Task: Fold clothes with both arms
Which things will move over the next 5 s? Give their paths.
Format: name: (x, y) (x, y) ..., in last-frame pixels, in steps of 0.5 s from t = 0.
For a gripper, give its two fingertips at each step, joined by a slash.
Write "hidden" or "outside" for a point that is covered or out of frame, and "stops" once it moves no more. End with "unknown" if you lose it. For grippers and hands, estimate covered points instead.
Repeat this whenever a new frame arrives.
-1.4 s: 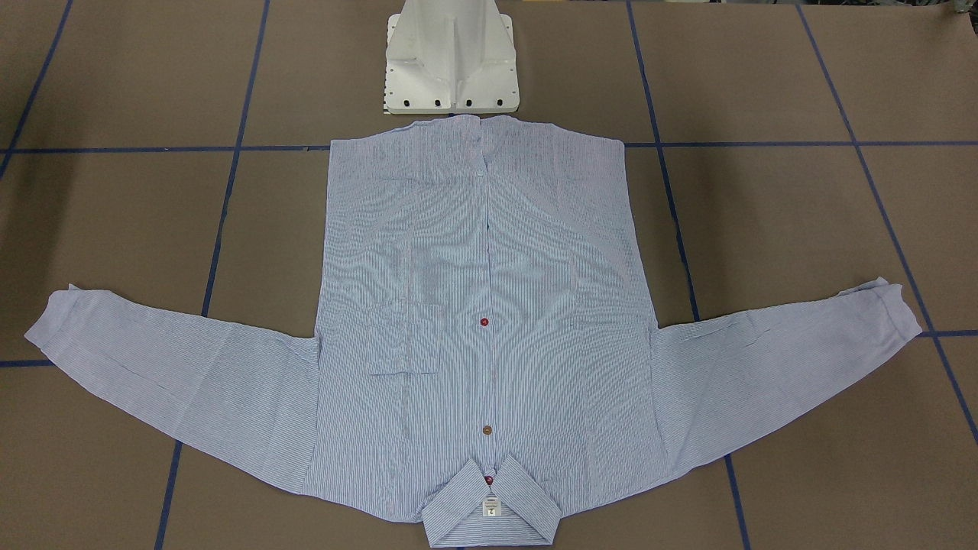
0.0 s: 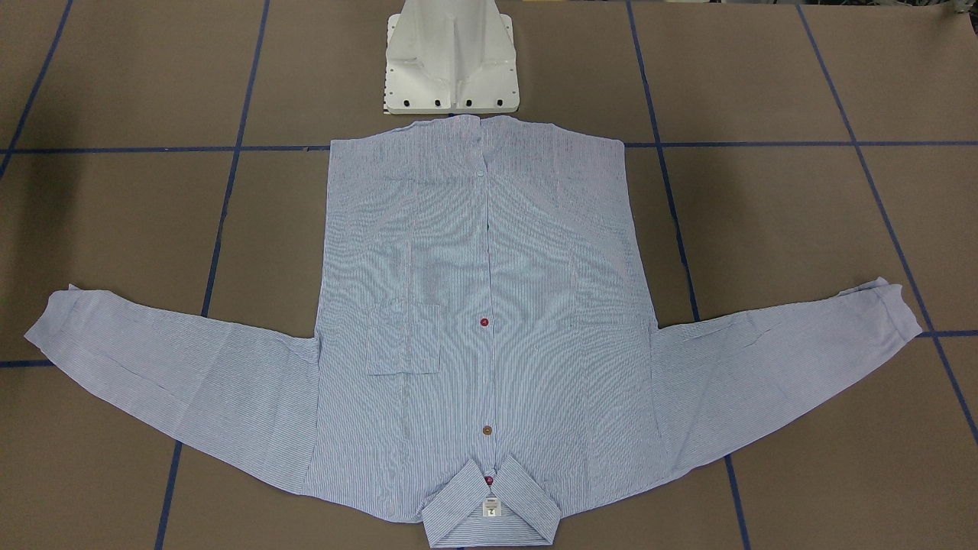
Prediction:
robot's right gripper: outside outside (44, 304)/outside (82, 307)/(28, 315) (80, 298)/(27, 304) (81, 299)/(37, 304) (82, 302)/(50, 306) (78, 304)/(58, 307) (74, 304)/(72, 304) (88, 289)/(86, 289) (107, 270)/(104, 272)

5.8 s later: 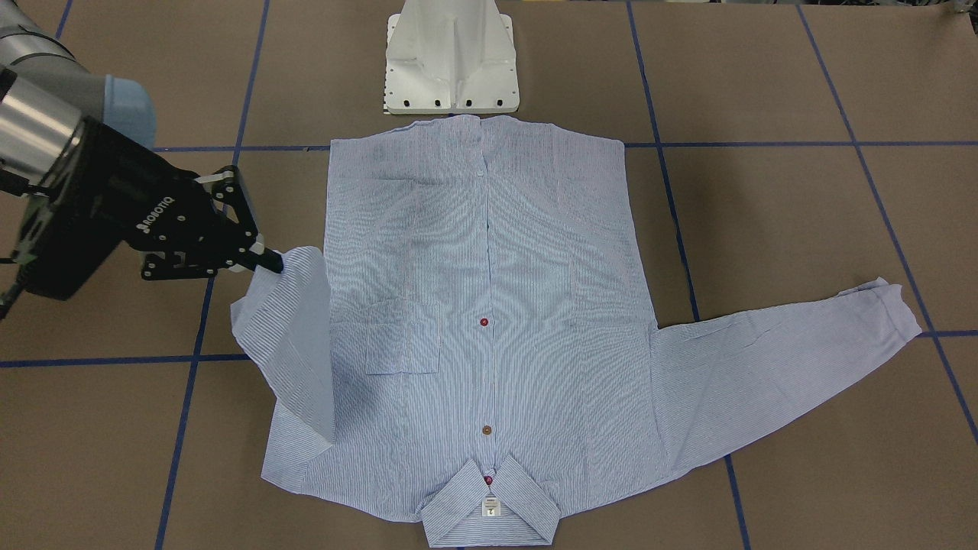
light blue striped shirt: (513, 333) (520, 333) (527, 332) stops
robot's left gripper: outside outside outside outside outside outside outside outside outside (969, 285)/(917, 287) (969, 305)/(921, 312)
robot's right gripper: (298, 270)/(295, 272) (393, 277)/(390, 279) (453, 305)/(450, 307) (508, 331)/(505, 332) (536, 334)/(533, 336) (551, 318)/(549, 320) (568, 307)/(553, 316) (590, 289)/(540, 318) (571, 318)/(517, 343) (531, 335)/(469, 352) (466, 324)/(398, 335)

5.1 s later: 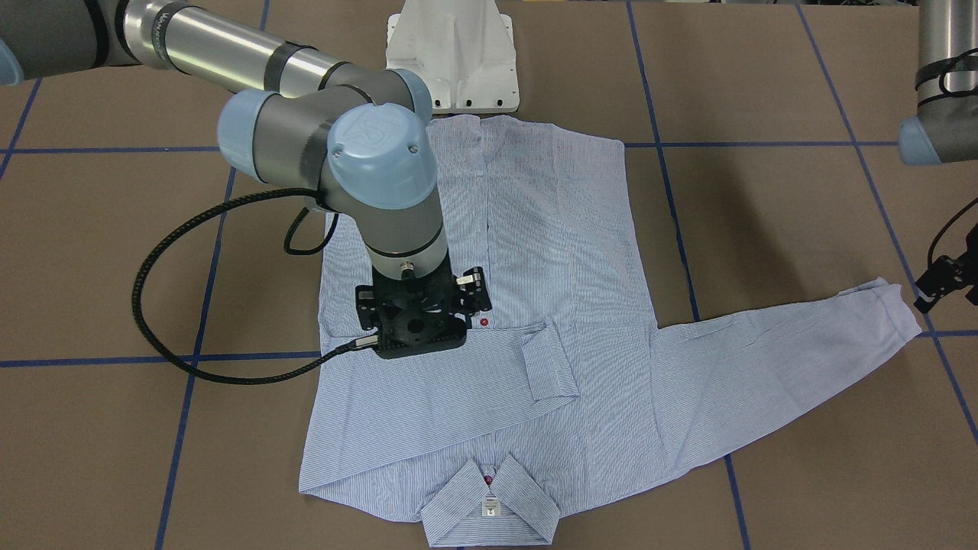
robot's left gripper: (967, 306)/(920, 313) (925, 309)/(884, 318) (912, 313)/(879, 319) (911, 311)/(880, 317) (913, 298)/(881, 304) (910, 294)/(879, 300) (894, 294)/(863, 299) (888, 292)/(858, 297) (870, 292)/(867, 293) (851, 271)/(850, 271) (796, 262)/(794, 262)
robot's right gripper: (452, 320)/(385, 331) (423, 312)/(355, 322) (421, 311)/(352, 322) (421, 311)/(353, 322) (420, 312)/(351, 323) (418, 313)/(350, 324) (418, 314)/(349, 324) (418, 314)/(349, 324) (417, 314)/(349, 324) (393, 319)/(324, 329) (267, 322)/(196, 332)

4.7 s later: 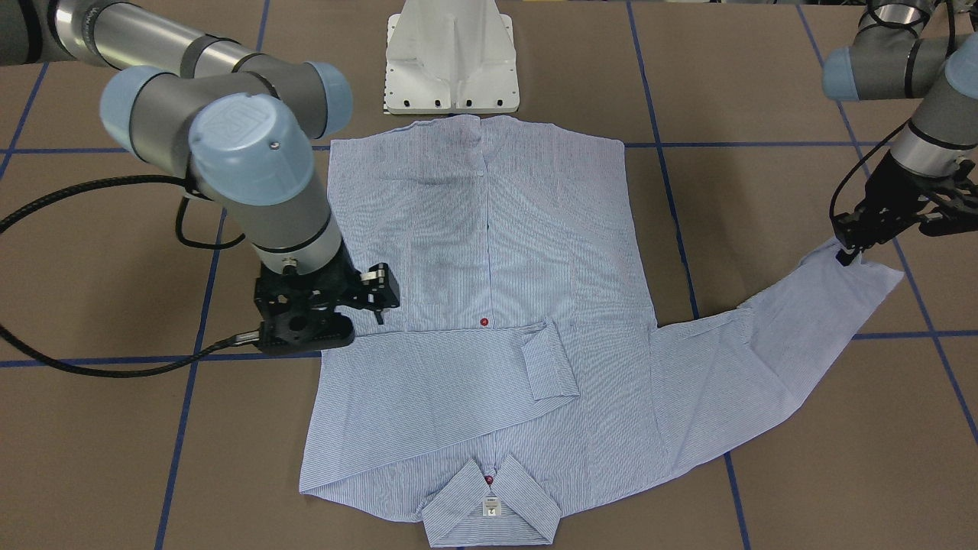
light blue striped shirt: (529, 328) (518, 327) (508, 325) (498, 324) (487, 323) stops
robot's left gripper: (833, 261)/(831, 261) (778, 264)/(777, 264) (736, 262)/(735, 262) (638, 243)/(637, 243) (552, 224)/(551, 224) (518, 237)/(517, 237) (469, 248)/(467, 248) (441, 264)/(440, 264) (422, 275)/(421, 275) (407, 263)/(406, 262) (401, 252)/(400, 251)
robot's right gripper: (353, 320)/(283, 329) (224, 318)/(153, 327) (183, 302)/(112, 310) stops

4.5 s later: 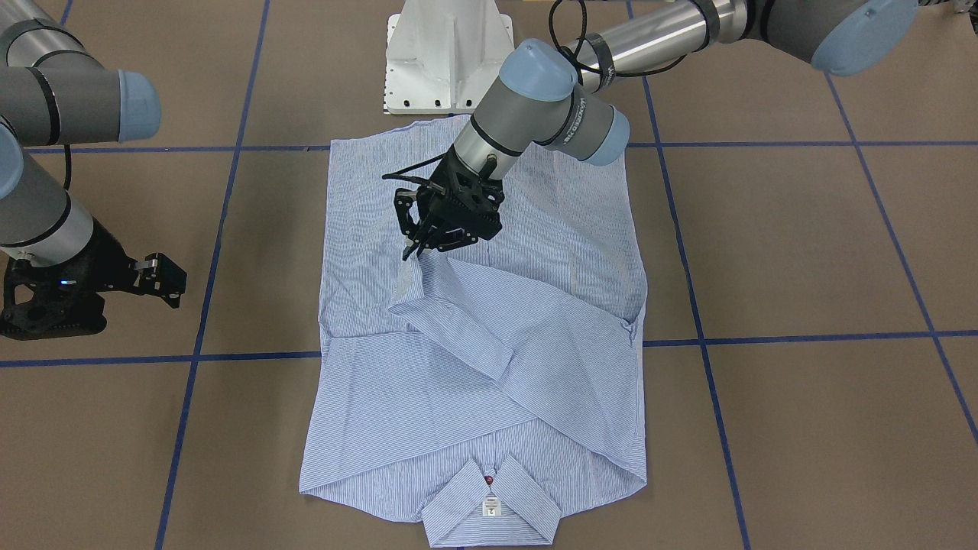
robot's left gripper: (406, 261)/(405, 261) (401, 251)/(400, 251) (394, 243)/(381, 234) (399, 233)/(354, 198) (422, 247)/(372, 217) (507, 255)/(457, 232) (576, 231)/(522, 214) (605, 213)/(551, 198) stops
robot's right gripper: (176, 303)/(105, 309) (179, 304)/(108, 310) (180, 304)/(110, 309) (182, 302)/(112, 308) (210, 283)/(145, 291) (281, 237)/(226, 245) (331, 190)/(280, 197) (359, 163)/(312, 168) (366, 151)/(320, 156) (360, 149)/(315, 153) (356, 150)/(322, 153)

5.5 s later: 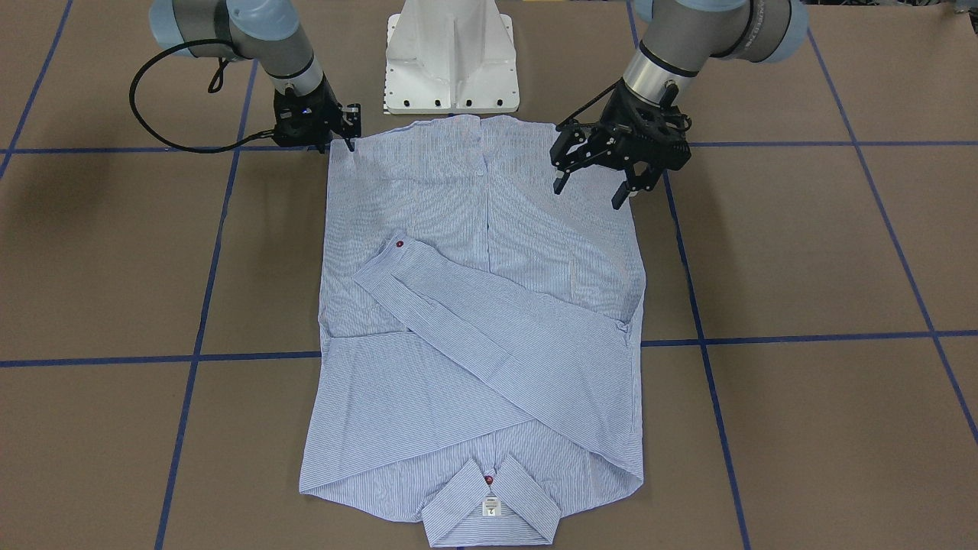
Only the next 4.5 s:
robot's left gripper: (611, 208)/(557, 194) (610, 208)/(557, 194) (610, 208)/(556, 194) (610, 207)/(556, 193) (609, 207)/(555, 193) (608, 207)/(554, 193) (618, 209)/(565, 198) (660, 201)/(612, 200) (637, 166)/(594, 173) (631, 148)/(591, 156)
robot's right gripper: (352, 150)/(325, 153) (351, 149)/(324, 152) (350, 149)/(326, 151) (349, 148)/(327, 150) (343, 149)/(333, 150) (338, 149)/(338, 149) (339, 137)/(339, 137) stops

